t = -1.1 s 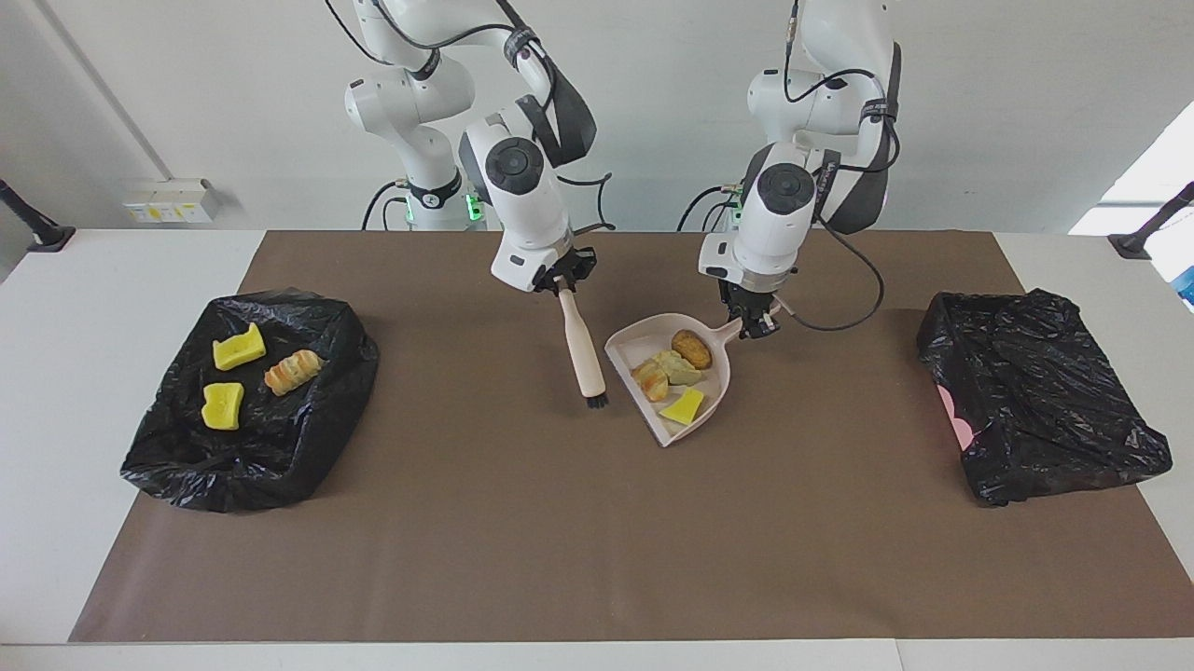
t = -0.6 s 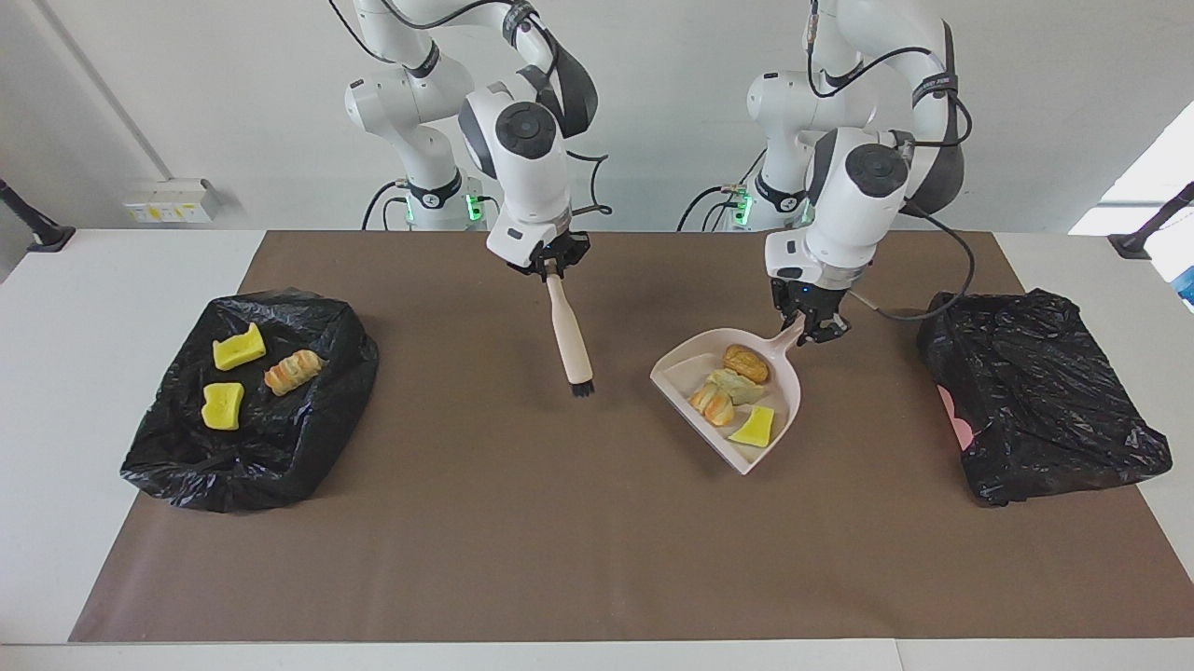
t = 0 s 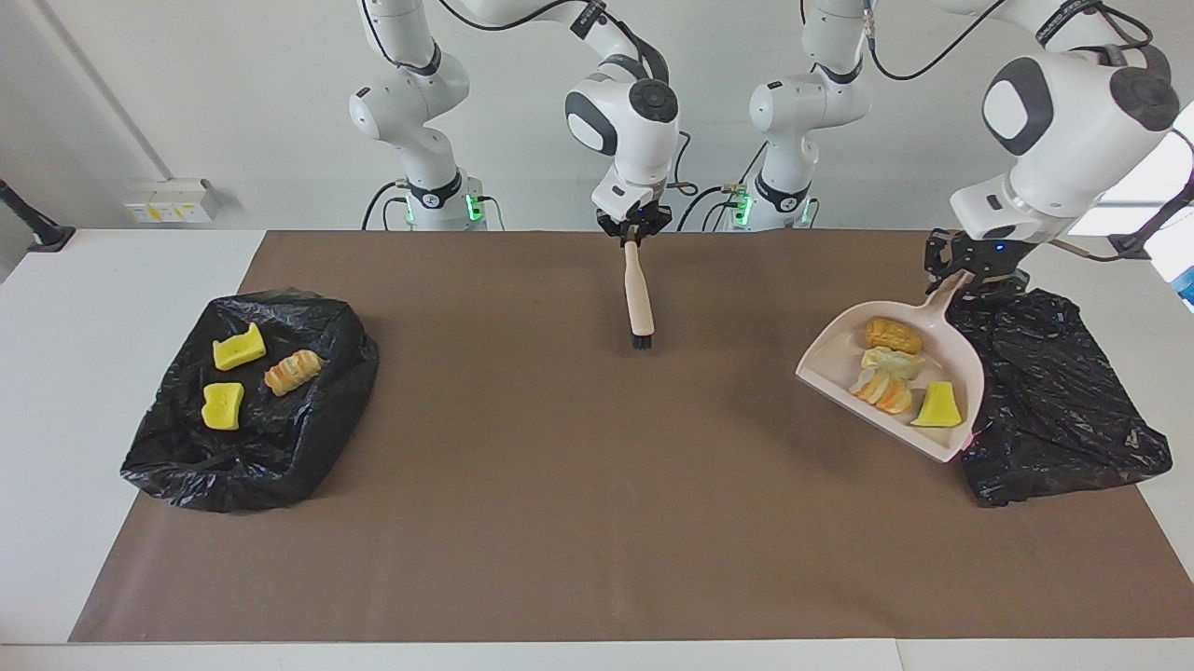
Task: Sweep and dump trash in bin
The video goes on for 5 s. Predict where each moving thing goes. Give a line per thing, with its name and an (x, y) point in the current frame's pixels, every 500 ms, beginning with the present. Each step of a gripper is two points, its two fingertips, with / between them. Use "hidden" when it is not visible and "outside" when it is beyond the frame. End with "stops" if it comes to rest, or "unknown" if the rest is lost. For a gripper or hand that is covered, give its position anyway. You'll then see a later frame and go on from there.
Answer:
pale pink dustpan: (892, 373) (1000, 349) (1085, 333) (1101, 336) (1103, 330) (1113, 332) (1112, 325) (1004, 297) (920, 313) (795, 360) (705, 392)
brown bread roll: (894, 335) (994, 313) (1076, 299) (1080, 313) (1012, 332) (991, 344) stops
croissant with pale underside: (890, 362) (995, 339) (1079, 325) (1081, 341) (1017, 369) (1001, 388) stops
striped golden croissant: (884, 391) (990, 367) (1074, 351) (1077, 377) (1033, 435) stops
yellow sponge wedge: (937, 406) (1044, 380) (1131, 363) (1137, 372) (1093, 374) (1059, 388) (1066, 401) stops
robot's left gripper: (941, 289)/(960, 299) (1059, 260)/(1079, 268) (1137, 255)/(1159, 264) (1163, 259)/(1184, 270) (1189, 254)/outside outside outside (1085, 212)/(1105, 225) (932, 240)/(952, 249) (811, 278)/(829, 285) (721, 318)/(738, 324)
robot's right gripper: (626, 246)/(638, 246) (621, 261)/(646, 260) (584, 263)/(636, 262) (510, 278)/(567, 272) (423, 282)/(486, 276) (330, 275)/(398, 267) (258, 254)/(328, 252) (249, 240)/(319, 239) stops

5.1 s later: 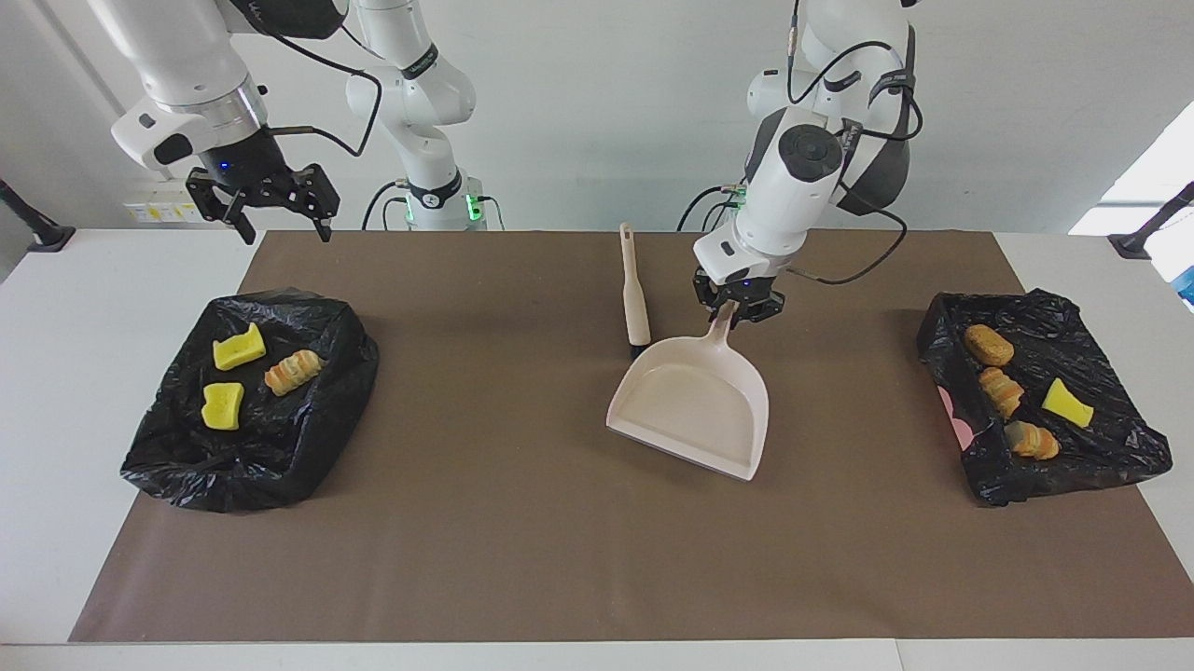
pale pink dustpan: (690, 397) (663, 427) (648, 444) stops
robot's left gripper: (711, 320)/(728, 326) (666, 362)/(683, 366) (646, 372)/(663, 375) (633, 375)/(658, 379) (653, 374)/(703, 379) (762, 355)/(815, 357) (851, 323)/(910, 325) (898, 273)/(963, 272) (918, 235)/(986, 234) (921, 215)/(988, 215) (918, 214)/(984, 214)

